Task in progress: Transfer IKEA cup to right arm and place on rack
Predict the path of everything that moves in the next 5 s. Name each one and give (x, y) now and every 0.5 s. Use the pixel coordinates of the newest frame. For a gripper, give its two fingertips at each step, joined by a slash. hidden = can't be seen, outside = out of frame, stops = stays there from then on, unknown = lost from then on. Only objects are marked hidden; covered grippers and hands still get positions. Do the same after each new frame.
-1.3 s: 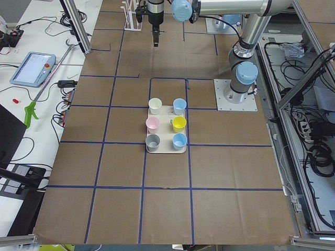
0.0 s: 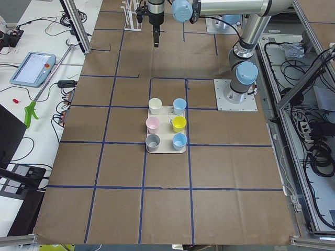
cream white cup: (155, 106) (155, 106) (155, 106) (155, 106) (155, 106) (155, 106) (155, 106) (154, 107) (154, 108) (147, 99) (136, 83)
robot's left gripper: (156, 47)/(156, 37) (155, 51)/(155, 40) (152, 69)/(153, 57) (153, 83)/(155, 70) (154, 94)/(155, 81) (154, 102)/(156, 90) (154, 106)/(155, 94) (155, 106)/(156, 98) (156, 104)/(156, 103) (150, 98)/(150, 97) (138, 78)/(138, 77)

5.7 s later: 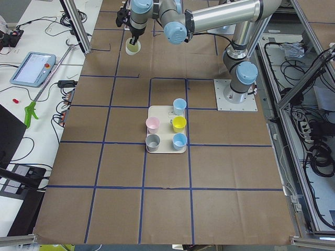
cream white cup: (133, 47) (137, 29) (144, 22) (148, 18) (150, 16) (152, 15) stops
robot's left gripper: (135, 41)/(135, 41) (140, 22)/(141, 22) (150, 17)/(151, 17) (157, 15)/(157, 15) (156, 14)/(157, 13) (158, 12)/(158, 12) stops
robot's right gripper: (158, 1)/outside outside/(157, 3) outside/(160, 2) outside/(165, 4) outside/(166, 6) outside/(164, 12) (152, 0)/(159, 13) (148, 3)/(155, 16) (149, 6)/(155, 18) (147, 8)/(154, 20) (147, 9)/(153, 20)

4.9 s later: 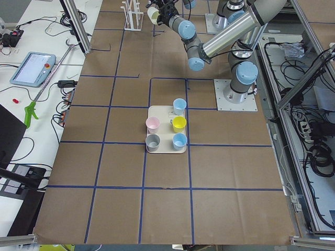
cream white cup: (153, 15) (154, 15) (154, 15) (152, 13) (146, 9) (140, 6) hidden hidden hidden (118, 1) (119, 3)
robot's left gripper: (160, 13)/(160, 13) (160, 13)/(160, 13) (158, 14)/(161, 12) (154, 17)/(164, 8) (148, 23)/(159, 13) (137, 41)/(144, 28) (135, 50)/(137, 38) (147, 46)/(149, 35) (153, 41)/(155, 30) (160, 49)/(161, 38) (171, 67)/(170, 55)
robot's right gripper: (147, 8)/(153, 20) (147, 10)/(152, 19) (147, 10)/(152, 19) (147, 11)/(152, 19) (143, 9)/(148, 17) outside/(137, 7) outside outside outside outside outside

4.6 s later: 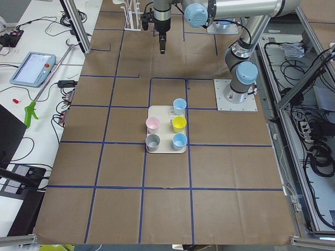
cream white cup: (118, 1) (120, 4) (121, 7) (123, 10) stops
light blue cup: (180, 106) (180, 106) (180, 106) (180, 106) (180, 106) (179, 106) (178, 106) (176, 105) (164, 94) (147, 73) (137, 48)
robot's left gripper: (162, 53)/(163, 42) (174, 71)/(174, 59) (182, 84)/(181, 72) (179, 97)/(179, 85) (179, 103)/(178, 91) (179, 106)/(179, 94) (181, 106)/(181, 99) (179, 102)/(179, 102) (169, 90)/(169, 89) (143, 65)/(143, 65) (125, 32)/(125, 32)
robot's right gripper: outside outside (116, 2)/outside (118, 2)/outside outside outside outside outside outside/(146, 1) outside/(148, 4) outside/(148, 2)

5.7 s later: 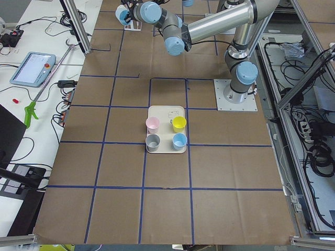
light blue cup: (123, 16) (130, 15) (138, 14) (141, 14) stops
robot's left gripper: (130, 13)/(130, 13) (139, 15)/(139, 15) (146, 12)/(146, 12) (147, 12)/(148, 12) (148, 12)/(148, 11) (148, 12)/(148, 11) (148, 11)/(148, 11) (148, 11)/(148, 11) (148, 11)/(148, 11) (146, 11)/(149, 8) (141, 17)/(151, 7)
robot's right gripper: outside/(149, 4) outside/(150, 8) outside/(150, 12) (141, 0)/(148, 14) (137, 2)/(144, 15) (135, 4)/(142, 17) (134, 5)/(141, 18) (135, 7)/(141, 18) (135, 9)/(140, 18) stops

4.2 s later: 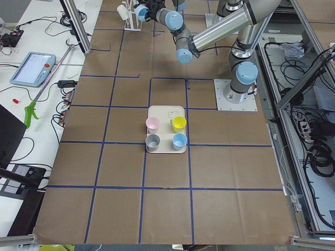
light blue cup: (141, 13) (141, 13) (140, 13) (137, 10) (134, 6) hidden hidden hidden hidden hidden hidden
robot's left gripper: (148, 11)/(148, 10) (144, 13)/(151, 6) (139, 20)/(148, 9) (133, 32)/(141, 20) (128, 43)/(132, 31) (137, 46)/(139, 35) (153, 46)/(154, 35) (157, 48)/(158, 37) (154, 46)/(155, 36) stops
robot's right gripper: (135, 9)/(140, 18) (135, 9)/(140, 18) (134, 11)/(139, 20) (130, 7)/(134, 14) outside/(128, 3) outside outside outside outside outside outside

